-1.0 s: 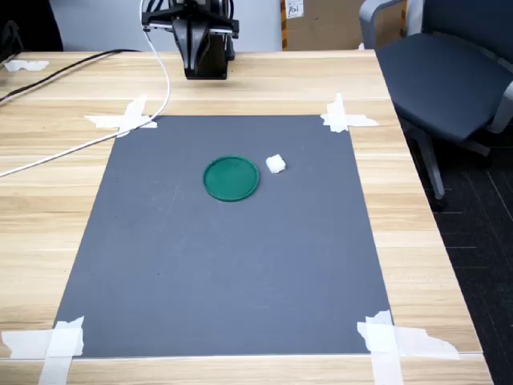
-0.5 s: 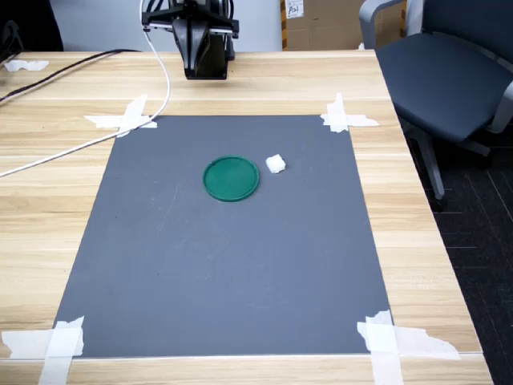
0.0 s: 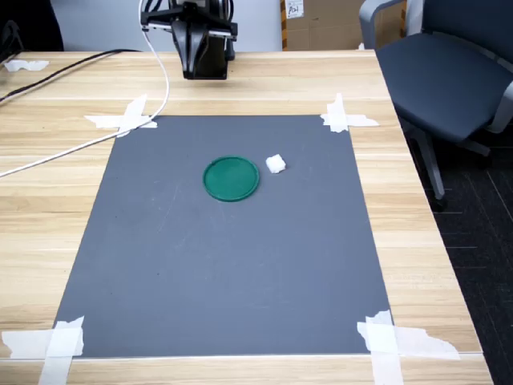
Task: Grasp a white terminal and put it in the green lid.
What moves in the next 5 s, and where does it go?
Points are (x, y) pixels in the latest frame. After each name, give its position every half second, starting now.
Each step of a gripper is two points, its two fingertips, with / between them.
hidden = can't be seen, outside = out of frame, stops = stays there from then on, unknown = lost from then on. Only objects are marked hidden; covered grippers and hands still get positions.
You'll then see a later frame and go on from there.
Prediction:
gripper: (191, 80)/(191, 80) (180, 56)/(180, 56) (211, 70)/(211, 70) (239, 75)/(235, 79) (261, 86)/(239, 102) (255, 108)/(246, 132) (264, 120)/(259, 146) (272, 139)/(269, 164) (274, 146)/(274, 173) (277, 150)/(276, 171) (278, 153)/(276, 169)

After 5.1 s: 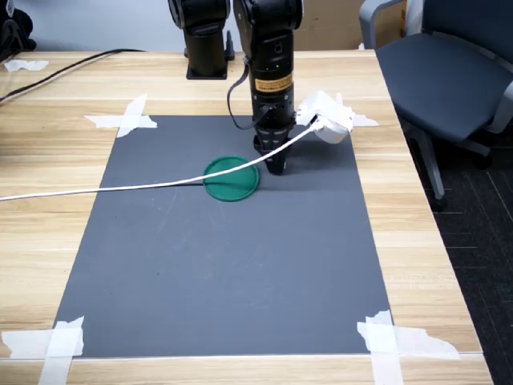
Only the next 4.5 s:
white terminal block: (277, 164) (260, 157) (243, 150) (226, 143) (227, 158) (231, 166) (234, 180) stops
gripper: (278, 152)/(276, 169) (295, 137)/(290, 153) (240, 143)/(226, 158) (232, 134)/(219, 150) (233, 150)/(220, 166) (240, 153)/(225, 174) (241, 153)/(223, 173) (225, 63)/(224, 63) outside (168, 6)/(168, 6)

